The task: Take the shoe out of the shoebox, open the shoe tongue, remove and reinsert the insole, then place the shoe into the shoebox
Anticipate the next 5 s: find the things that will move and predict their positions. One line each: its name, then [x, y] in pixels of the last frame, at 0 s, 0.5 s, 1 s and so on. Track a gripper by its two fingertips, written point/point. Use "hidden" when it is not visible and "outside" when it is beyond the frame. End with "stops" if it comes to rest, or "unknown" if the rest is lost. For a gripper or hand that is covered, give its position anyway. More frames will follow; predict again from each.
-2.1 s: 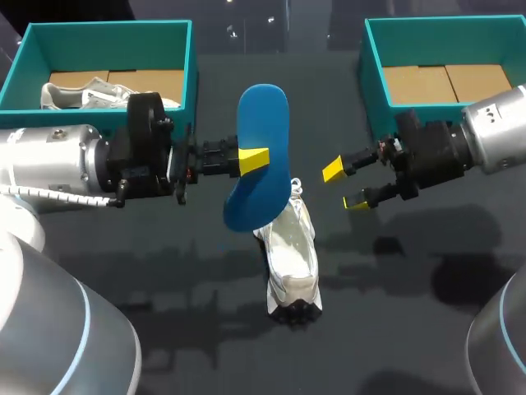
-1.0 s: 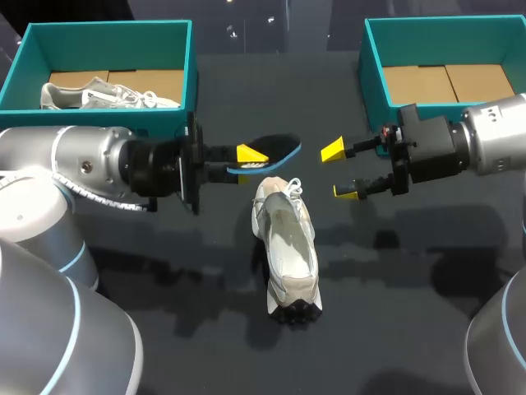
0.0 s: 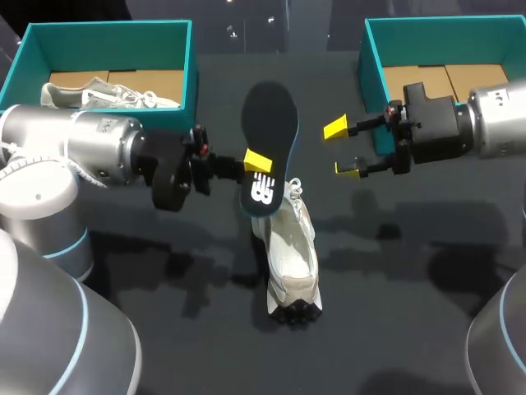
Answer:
black and blue insole: [268, 147] [270, 151] [272, 156] [276, 154] [280, 154] [282, 153] [283, 151] [284, 150] [288, 154] [290, 157] [292, 160]
robot's left gripper: [270, 170]/[270, 172] [273, 173]/[273, 175] [279, 177]/[279, 179] [286, 176]/[286, 178] [291, 175]/[291, 177] [293, 173]/[293, 175] [294, 173]/[294, 174] [297, 173]/[296, 175] [276, 148]/[273, 168] [241, 128]/[234, 163] [239, 107]/[223, 139]
robot's right gripper: [323, 137]/[334, 167] [312, 135]/[322, 163] [299, 140]/[304, 158] [290, 143]/[295, 158] [285, 146]/[288, 157] [283, 151]/[284, 157] [281, 152]/[282, 158] [281, 156]/[281, 157] [284, 158]/[284, 160] [288, 166]/[288, 167] [289, 166]/[289, 168]

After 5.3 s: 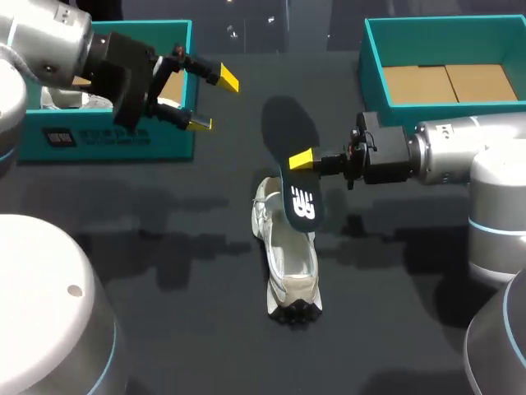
robot's left gripper: [236, 89]/[211, 123] [268, 74]/[227, 100] [300, 82]/[248, 97] [317, 72]/[263, 77] [319, 80]/[264, 74] [309, 73]/[254, 75] [282, 67]/[228, 81] [267, 80]/[220, 105] [266, 88]/[232, 122] [250, 108]/[229, 145] [241, 111]/[233, 149]

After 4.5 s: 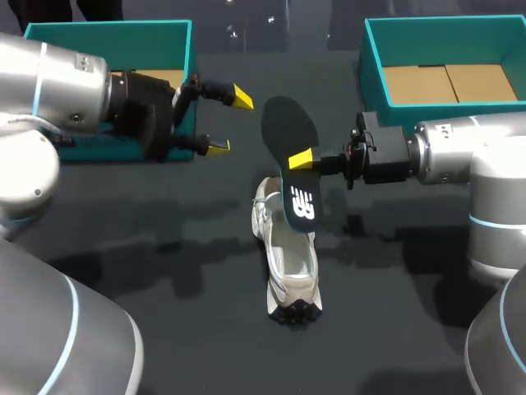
black and blue insole: [293, 162] [293, 162] [292, 162] [289, 164] [286, 167] [283, 167] [283, 168] [279, 170] [275, 174] [270, 177] [263, 185]
robot's left gripper: [250, 108]/[229, 145] [241, 111]/[233, 149] [251, 131]/[245, 168] [266, 137]/[263, 172] [275, 147]/[274, 167] [283, 151]/[281, 163] [288, 150]/[287, 160] [293, 152]/[292, 157] [293, 153]/[292, 155] [280, 163]/[280, 165] [266, 170]/[266, 172]
robot's right gripper: [288, 166]/[288, 167] [288, 166]/[288, 167] [288, 166]/[288, 167] [286, 167]/[286, 169] [282, 169]/[282, 171] [279, 170]/[279, 171] [279, 170]/[279, 171] [279, 169]/[279, 171] [284, 166]/[283, 176] [323, 168]/[320, 195] [339, 169]/[334, 195]

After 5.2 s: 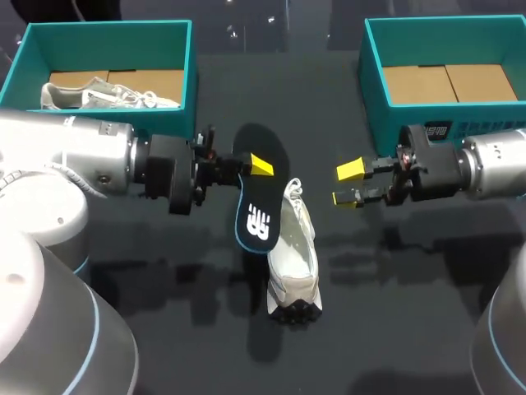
black and blue insole: [260, 188] [256, 197] [263, 217] [271, 237] [276, 248] [277, 257] [278, 268] [277, 270] [277, 272] [279, 273] [284, 267]
robot's left gripper: [271, 174]/[271, 177] [268, 189]/[267, 192] [272, 199]/[271, 202] [281, 236]/[280, 239] [285, 248]/[284, 251] [287, 255]/[286, 258] [289, 265]/[288, 269] [285, 268]/[284, 271] [283, 270]/[282, 273] [290, 272]/[289, 275] [296, 267]/[296, 270]
robot's right gripper: [337, 178]/[334, 199] [366, 223]/[366, 220] [371, 229]/[371, 215] [383, 265]/[376, 230] [372, 272]/[369, 234] [352, 277]/[350, 237] [339, 285]/[333, 244] [330, 286]/[324, 246] stops

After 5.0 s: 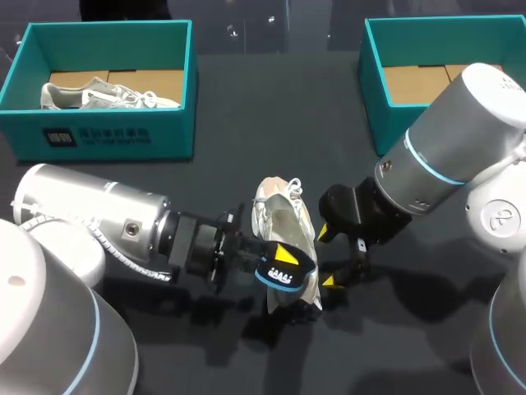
black and blue insole: [284, 267] [289, 266] [293, 265] [297, 264] stops
robot's left gripper: [296, 267]/[296, 270] [302, 268]/[301, 271] [307, 267]/[307, 270] [309, 264]/[309, 267] [309, 266]/[309, 269] [309, 268]/[309, 271] [312, 265]/[312, 268] [313, 263]/[313, 266] [311, 261]/[311, 264] stops

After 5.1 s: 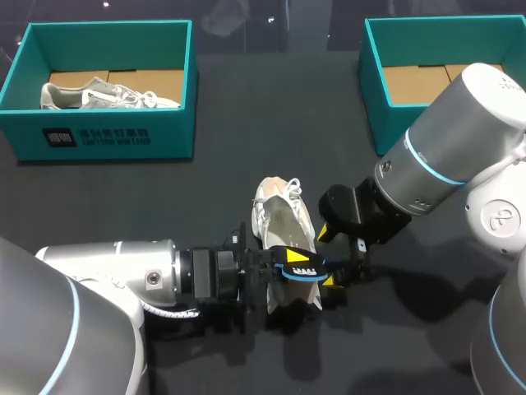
black and blue insole: [298, 263] [296, 262] [295, 260] [294, 256] [292, 251] [294, 249] [296, 249] stops
robot's left gripper: [307, 263]/[307, 266] [305, 261]/[305, 264] [303, 259]/[303, 262] [301, 257]/[301, 260] [299, 251]/[299, 253] [299, 249]/[299, 251] [302, 247]/[302, 250] [302, 245]/[302, 253] [303, 242]/[303, 254] [306, 245]/[306, 260] [306, 256]/[306, 258]

